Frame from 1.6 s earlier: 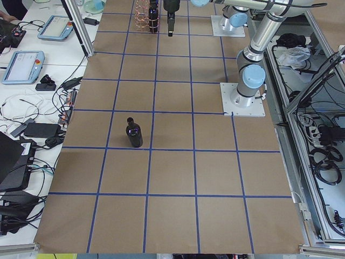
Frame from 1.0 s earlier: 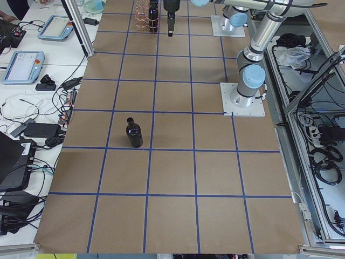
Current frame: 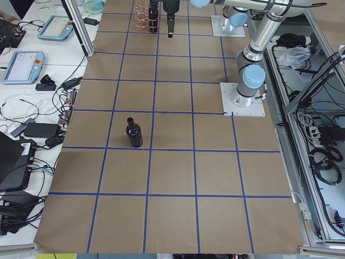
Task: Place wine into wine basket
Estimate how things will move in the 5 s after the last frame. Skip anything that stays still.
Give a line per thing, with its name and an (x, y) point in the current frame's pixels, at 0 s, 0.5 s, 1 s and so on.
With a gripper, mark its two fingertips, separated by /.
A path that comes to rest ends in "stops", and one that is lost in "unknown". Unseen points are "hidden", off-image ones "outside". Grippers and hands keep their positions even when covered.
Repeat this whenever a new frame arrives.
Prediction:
dark wine bottle: (134, 134) (134, 134) (134, 134) (134, 134) (134, 134) (134, 134) (134, 134) (134, 131) (134, 126) (135, 122) (137, 109)
robot's left gripper: (170, 38)/(170, 27) (163, 51)/(162, 39) (153, 79)/(154, 66) (140, 105)/(143, 90) (131, 124)/(136, 108) (128, 129)/(133, 114) (129, 130)/(133, 116) (130, 129)/(133, 118) (133, 128)/(134, 122) (134, 125)/(136, 119) (134, 100)/(135, 95)

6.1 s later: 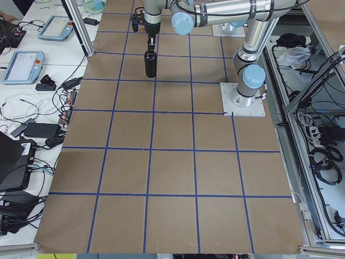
dark wine bottle: (151, 62) (161, 62) (170, 62) (175, 63) (178, 64) (180, 65) (181, 65) stops
robot's left gripper: (152, 52)/(152, 48) (163, 50)/(163, 46) (172, 53)/(172, 49) (177, 55)/(176, 51) (179, 55)/(178, 51) (180, 55)/(180, 52) (182, 56)/(181, 52) (181, 55)/(180, 46) (172, 45)/(171, 35) (166, 58)/(165, 46) (162, 69)/(163, 57)
robot's right gripper: outside outside outside outside outside outside outside outside outside outside (172, 7)/(175, 1)

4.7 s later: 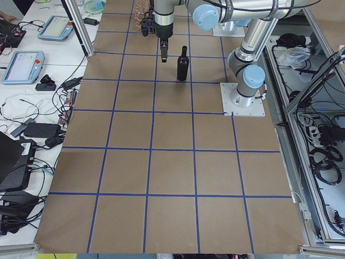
dark wine bottle: (183, 66) (183, 66) (183, 66) (183, 66) (183, 66) (183, 66) (183, 66) (183, 66) (181, 50) (179, 33) (178, 17)
robot's left gripper: (164, 62)/(164, 49) (162, 72)/(163, 59) (162, 74)/(163, 61) stops
robot's right gripper: outside (172, 8)/(175, 1) (173, 7)/(176, 1) (173, 16)/(177, 10) (175, 31)/(180, 25) (177, 50)/(182, 42) (182, 56)/(185, 47) (184, 54)/(185, 49) (184, 51)/(184, 48) (180, 24)/(180, 21) outside

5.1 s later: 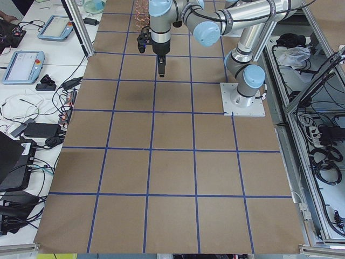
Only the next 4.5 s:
robot's left gripper: (162, 77)/(162, 63) (161, 65)/(161, 52) (163, 52)/(163, 40) (165, 45)/(165, 33) (167, 43)/(167, 32) (167, 43)/(168, 32) (168, 43)/(169, 32) stops

